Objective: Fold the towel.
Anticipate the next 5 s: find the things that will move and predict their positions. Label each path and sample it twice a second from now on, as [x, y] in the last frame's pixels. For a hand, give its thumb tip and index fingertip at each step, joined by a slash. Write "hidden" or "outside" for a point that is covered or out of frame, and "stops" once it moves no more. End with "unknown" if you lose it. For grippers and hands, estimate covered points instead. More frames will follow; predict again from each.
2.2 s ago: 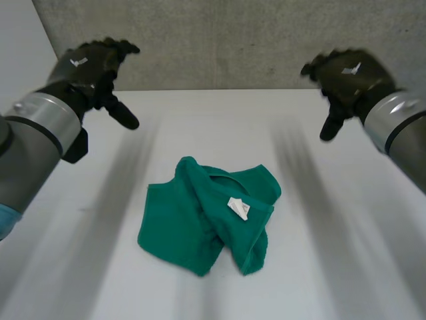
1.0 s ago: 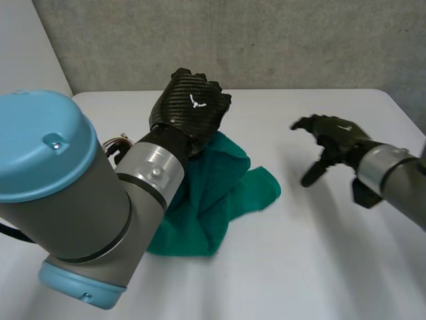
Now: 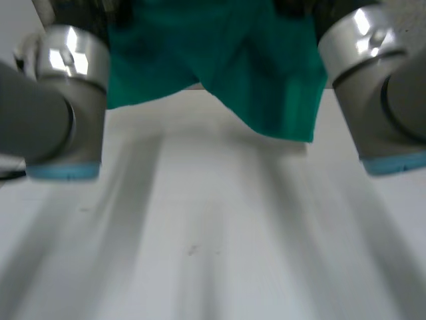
green towel: [223, 52] [231, 167] [241, 173] [238, 172] [234, 170] [232, 169] [232, 170] [236, 174] [237, 175] [235, 173] [231, 170]
left hand: [120, 21]/[126, 3] [149, 196]/[160, 163] [136, 185]/[144, 157] [133, 184]/[141, 156] [131, 182]/[138, 155] [128, 181]/[136, 155] [128, 182]/[134, 155] [127, 186]/[135, 158] [128, 189]/[136, 161] stops
right hand: [286, 13]/[278, 3] [266, 210]/[252, 171] [326, 217]/[308, 177] [327, 211]/[314, 178] [329, 205]/[319, 179] [331, 196]/[324, 176] [330, 185]/[322, 162] [329, 213]/[314, 181] [330, 222]/[314, 190] [329, 210]/[316, 183] [322, 193]/[314, 175]

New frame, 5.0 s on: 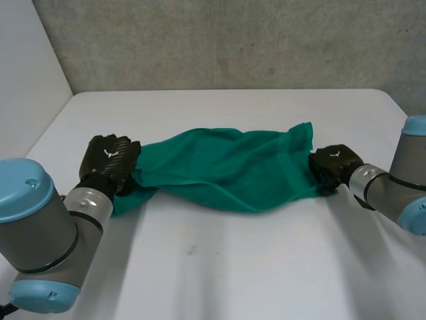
green towel: [231, 170] [231, 172] [238, 180] [224, 126] [204, 80] [217, 158] [218, 176] [218, 178] [218, 178] [221, 183] [225, 188]
left hand: [128, 191]/[137, 163] [128, 192]/[137, 165] [131, 205]/[140, 180] [132, 215]/[142, 191] outside [121, 190]/[128, 159] [111, 209]/[124, 158] [114, 211]/[144, 173] [124, 207]/[144, 188] [99, 208]/[116, 187] [75, 208]/[87, 186]
right hand: [322, 193]/[314, 175] [317, 192]/[306, 172] [358, 216]/[334, 196] [388, 236]/[353, 212] outside [333, 186]/[323, 172] [345, 210]/[331, 193] [341, 217]/[328, 199] [341, 218]/[328, 199] [366, 222]/[346, 203] [390, 227]/[365, 208]

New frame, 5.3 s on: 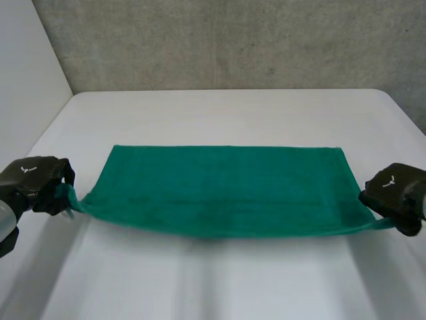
green towel: [228, 191] [228, 179] [228, 171] [233, 171] [249, 171] [249, 171] [249, 171] [250, 172] [254, 172] [277, 174] [279, 177]
left hand: [60, 208]/[70, 185] [93, 161]/[95, 140] [118, 152]/[122, 116] [124, 157]/[126, 105] [120, 157]/[122, 103] [121, 162]/[123, 107] [122, 166]/[123, 110] [122, 167]/[124, 111] [122, 168]/[124, 112] [122, 168]/[124, 113] [123, 166]/[126, 110]
right hand: [404, 229]/[376, 210] [355, 163]/[340, 145] [344, 159]/[332, 121] [352, 193]/[338, 155] [393, 176]/[383, 149] [385, 192]/[374, 167] [389, 195]/[380, 172] [409, 185]/[401, 167] [385, 189]/[380, 167] [407, 182]/[408, 163] [341, 142]/[323, 115]

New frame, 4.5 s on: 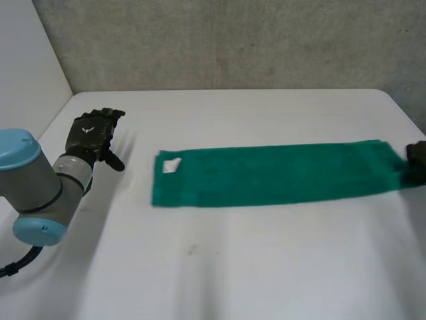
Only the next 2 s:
green towel: [278, 174] [278, 177] [249, 177] [251, 181] [233, 184]
left hand: [122, 168]/[124, 113] [124, 166]/[126, 110] [146, 166]/[154, 108] [186, 165]/[198, 104] [183, 159]/[190, 95]
right hand: [408, 181]/[409, 163] [335, 144]/[316, 117] [240, 193]/[210, 158] [309, 195]/[298, 170] [257, 188]/[236, 143]

